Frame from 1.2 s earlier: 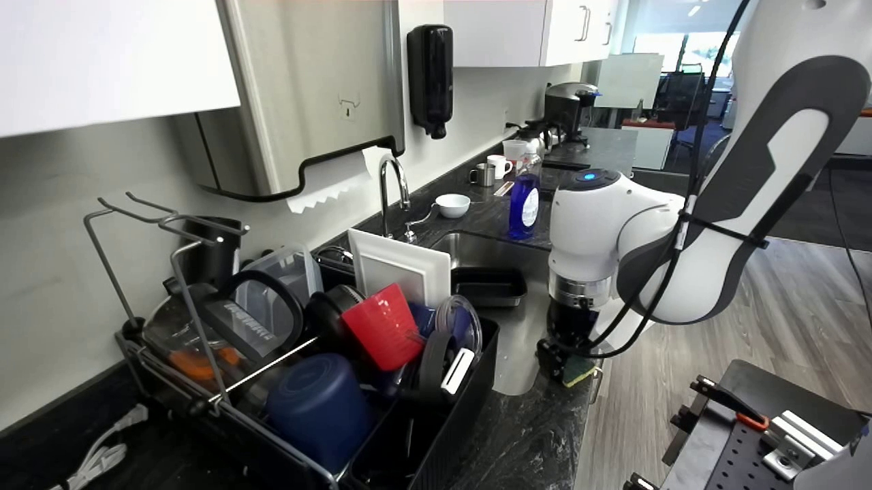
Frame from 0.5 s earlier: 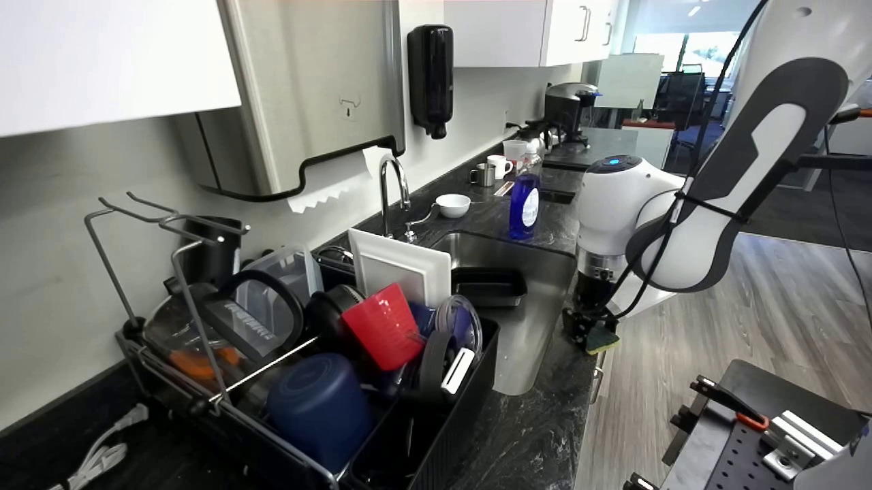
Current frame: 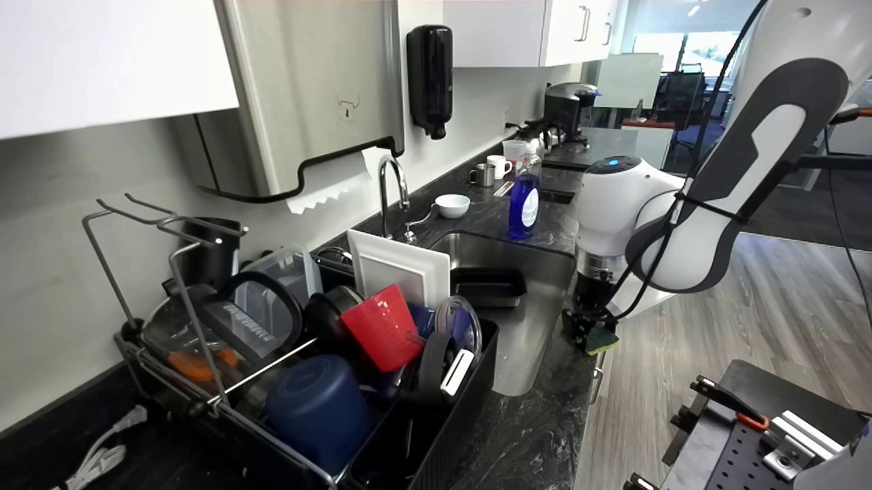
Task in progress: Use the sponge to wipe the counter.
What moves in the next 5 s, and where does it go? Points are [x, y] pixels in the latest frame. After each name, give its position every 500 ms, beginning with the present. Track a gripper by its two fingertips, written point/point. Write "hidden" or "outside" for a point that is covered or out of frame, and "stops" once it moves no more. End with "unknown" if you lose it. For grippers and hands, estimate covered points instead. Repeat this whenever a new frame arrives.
green and yellow sponge: [597, 339] [594, 340] [591, 339] [585, 327] [587, 301] [606, 272] [625, 248] [628, 229] [641, 213] [626, 216] [606, 230]
gripper: [607, 334]/[582, 347] [605, 335]/[580, 349] [602, 335]/[578, 349] [591, 325]/[567, 338] [595, 297]/[570, 308] [614, 270]/[589, 279] [635, 246]/[612, 254] [637, 226]/[614, 234] [655, 210]/[634, 218] [639, 210]/[620, 218] [617, 229]/[598, 236]

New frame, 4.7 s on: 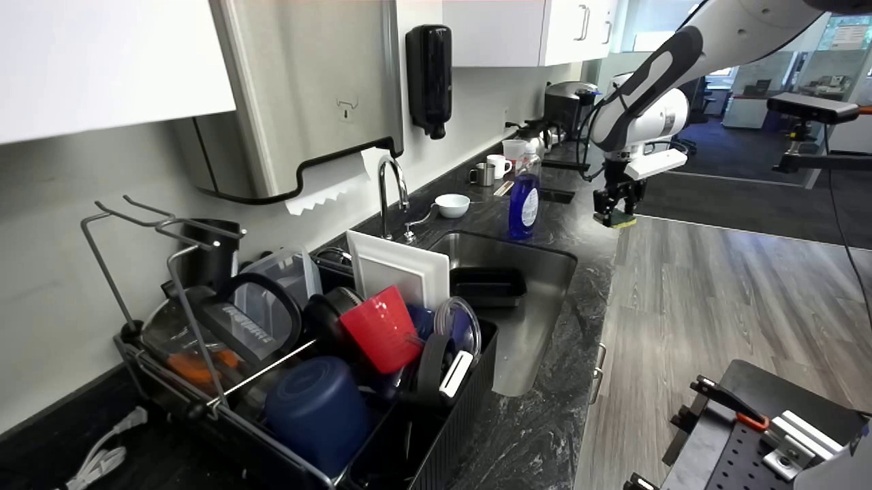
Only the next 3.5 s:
green and yellow sponge: [617, 219] [600, 237] [595, 245] stops
gripper: [627, 218]/[608, 225] [610, 237]/[593, 243] [606, 244]/[590, 250] [606, 241]/[584, 250] [606, 236]/[583, 246] [622, 225]/[599, 235] [628, 215]/[606, 227] [615, 227]/[596, 242]

